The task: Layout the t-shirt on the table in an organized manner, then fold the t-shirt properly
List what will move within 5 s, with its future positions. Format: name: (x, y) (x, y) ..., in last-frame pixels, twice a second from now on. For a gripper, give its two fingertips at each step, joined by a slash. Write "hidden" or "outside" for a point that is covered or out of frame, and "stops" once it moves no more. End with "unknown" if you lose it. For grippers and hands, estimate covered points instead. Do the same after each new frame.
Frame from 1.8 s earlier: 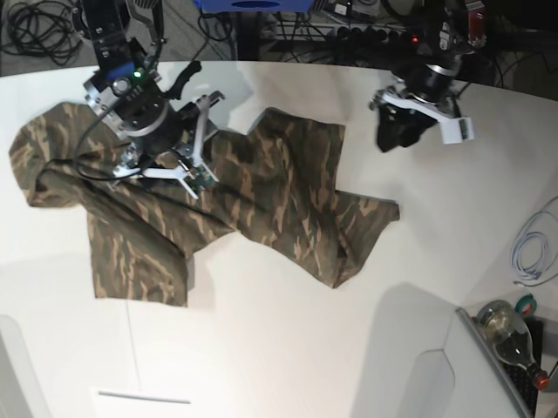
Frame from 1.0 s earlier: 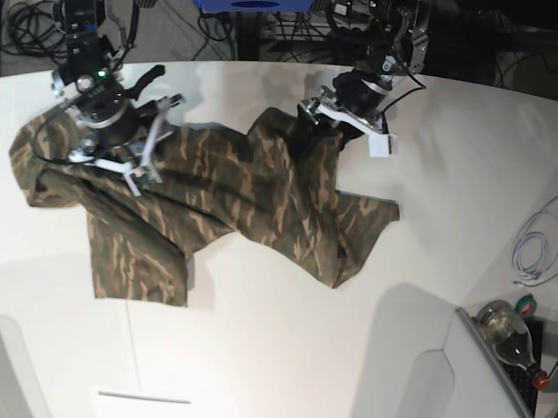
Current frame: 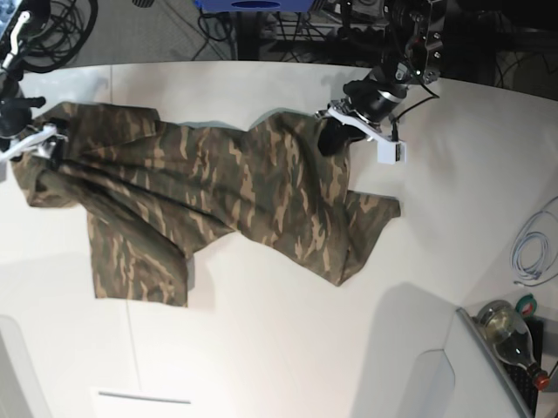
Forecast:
camouflage t-shirt: (205, 195) (207, 193) (208, 190) (208, 188) (208, 185) (208, 187) (208, 190) (202, 193) (188, 204) (180, 220) (185, 242)
robot's left gripper: (325, 150)/(324, 150) (329, 145)/(328, 145) (336, 146)/(335, 146) (340, 152)/(339, 152) (339, 150)/(338, 150) (355, 158)/(354, 158) (357, 171)/(356, 171) (358, 170)/(357, 170) (358, 170)/(358, 170) (346, 311)/(345, 311) outside
robot's right gripper: (50, 173)/(19, 163) (50, 159)/(50, 159) (42, 112)/(41, 112) (44, 132)/(15, 129) (71, 137)/(43, 142) (7, 153)/(5, 152) (9, 165)/outside (58, 134)/(28, 118) (46, 129)/(44, 129) (15, 270)/(14, 270) outside

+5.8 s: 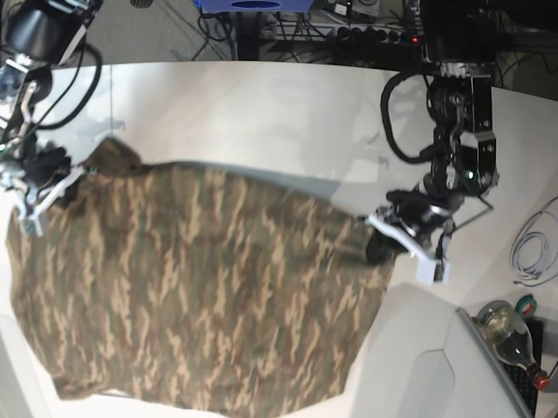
camouflage t-shirt: (192, 279) (193, 268) (193, 257) (194, 250) (194, 249) (194, 249) (194, 249) (195, 248) (195, 245) (190, 238) (186, 232)
robot's left gripper: (371, 260)/(370, 260) (389, 188)/(388, 188) (388, 180)/(388, 180) (442, 194)/(406, 192) (356, 200)/(356, 200) (362, 211)/(362, 211) (367, 179)/(367, 179) (372, 171)/(372, 171) (377, 171)/(377, 171) (377, 171)/(377, 171) (388, 191)/(388, 191)
robot's right gripper: (68, 206)/(66, 206) (65, 165)/(64, 165) (65, 161)/(41, 157) (34, 179)/(6, 173) (26, 174)/(23, 174) (5, 180)/outside (91, 126)/(57, 116) (106, 119)/(103, 118) (62, 94)/(61, 94) (41, 77)/(40, 77) (39, 64)/(33, 64)

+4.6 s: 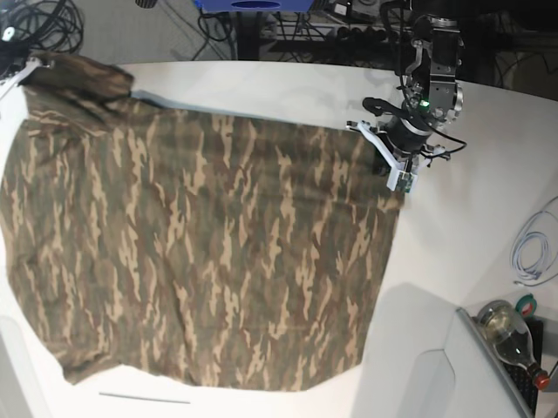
robot's left gripper: (378, 171)/(378, 171) (389, 199)/(388, 199) (369, 201)/(369, 201) (372, 209)/(372, 209) (398, 202)/(397, 202) (434, 197)/(434, 197) (433, 196)/(433, 196) (433, 196)/(433, 196) (430, 191)/(430, 191) (425, 173)/(425, 173) (425, 142)/(402, 146)
robot's right gripper: (27, 82)/(26, 82) (34, 76)/(21, 74) (37, 157)/(36, 157) (49, 191)/(49, 191) (33, 142)/outside (47, 100)/(8, 96) (68, 94)/(29, 92) (53, 89)/(49, 89) (38, 90)/(37, 90) (35, 93)/(34, 93) (38, 88)/(37, 88)

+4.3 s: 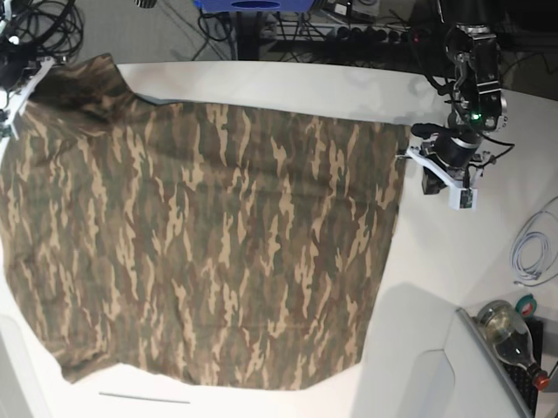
camouflage t-shirt: (187, 232) (187, 232) (187, 232) (187, 232) (187, 232) (183, 236) (182, 248) (187, 261) (192, 268) (196, 272) (198, 277)
robot's left gripper: (426, 190)/(426, 190) (423, 155)/(408, 156) (417, 132)/(398, 136) (406, 140)/(405, 140) (403, 149)/(402, 149) (405, 186)/(404, 186) (393, 219)/(392, 219) (387, 219)/(386, 219) (411, 216)/(410, 217) (407, 240)/(406, 240) (400, 247)/(399, 247)
robot's right gripper: (34, 93)/(34, 93) (38, 88)/(37, 88) (38, 88)/(37, 88) (38, 88)/(37, 88) (37, 96)/(36, 96) (28, 119)/(28, 119) (32, 161)/(31, 161) (30, 189)/(30, 189) (57, 228)/(57, 228) (61, 248)/(60, 248) (64, 254)/(63, 254)

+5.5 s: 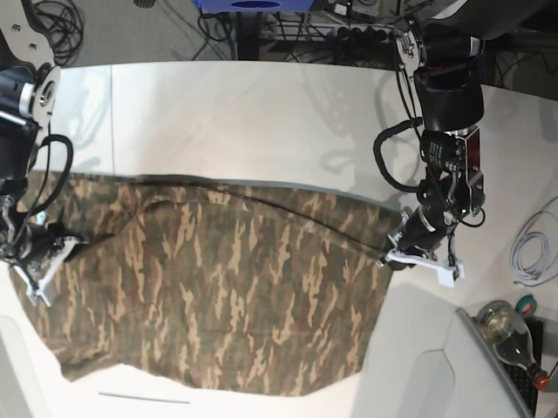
robot's left gripper: (393, 264)/(392, 264) (380, 267)/(379, 267) (381, 270)/(380, 270) (429, 278)/(414, 289) (493, 182)/(474, 197) (493, 168)/(474, 183) (493, 168)/(474, 183) (486, 165)/(467, 180) (486, 158)/(467, 172) stops
robot's right gripper: (71, 256)/(70, 256) (70, 264)/(69, 264) (64, 264)/(63, 264) (38, 255)/(11, 250) (84, 213)/(59, 203) (101, 196)/(77, 186) (90, 208)/(83, 205) (98, 239)/(97, 239) (90, 221)/(69, 207) (89, 219)/(68, 204) (99, 208)/(80, 194)

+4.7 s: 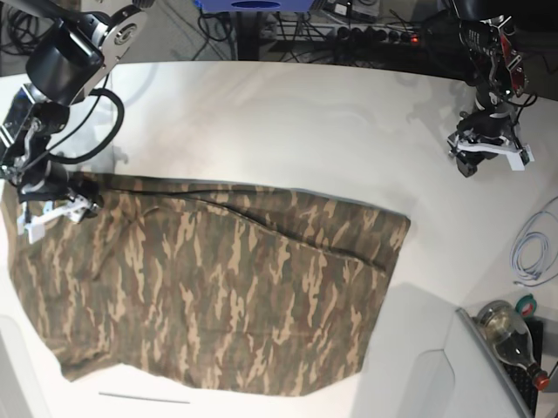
robot's left gripper: (484, 158)/(465, 173) (484, 159)/(465, 173) (484, 159)/(465, 174) (484, 159)/(465, 173) (485, 159)/(466, 174) (485, 159)/(466, 173) (480, 162)/(461, 175) (470, 163)/(449, 174) (446, 204)/(425, 213) (406, 224)/(388, 236) (396, 230)/(388, 236)
robot's right gripper: (92, 216)/(72, 201) (91, 204)/(86, 199) (79, 239)/(79, 239) (81, 222)/(60, 206) (94, 210)/(75, 195) (92, 204)/(91, 203) (97, 258)/(95, 257) (112, 289)/(97, 278) (82, 273)/(46, 257) (68, 228)/(28, 221) (8, 196)/outside

